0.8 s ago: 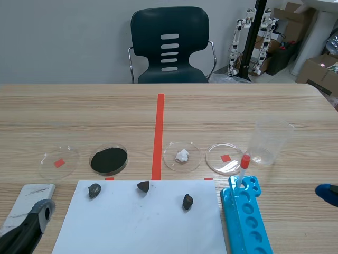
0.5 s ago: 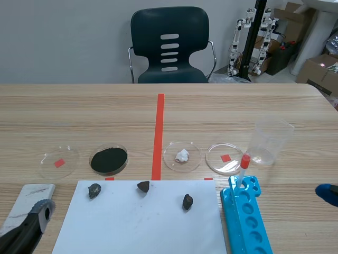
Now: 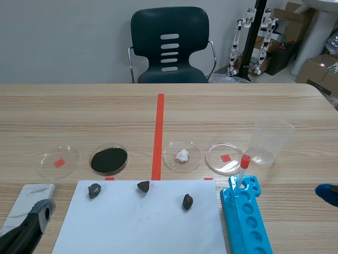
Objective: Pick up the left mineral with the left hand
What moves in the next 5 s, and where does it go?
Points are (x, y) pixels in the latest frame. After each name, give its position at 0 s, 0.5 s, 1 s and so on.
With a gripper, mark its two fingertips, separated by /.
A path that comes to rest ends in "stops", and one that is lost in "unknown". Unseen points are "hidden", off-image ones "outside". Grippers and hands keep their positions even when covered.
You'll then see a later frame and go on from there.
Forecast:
robot's left gripper: outside/(41, 201) outside/(41, 201) (4, 193)/(49, 213) (42, 193)/(80, 206) (52, 202)/(92, 202) (79, 189)/(115, 188) (81, 188)/(115, 185) (84, 192)/(107, 190) (92, 192)/(100, 191) (85, 174)/(93, 173) (74, 145)/(82, 146)

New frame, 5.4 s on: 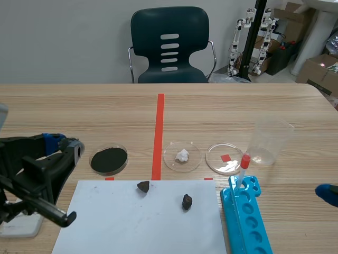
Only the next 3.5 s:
dark gray rough mineral: (68, 146) (64, 180) (65, 175) stops
robot's left gripper: (66, 140)/(76, 144) (61, 176)/(71, 183) (61, 170)/(71, 177) stops

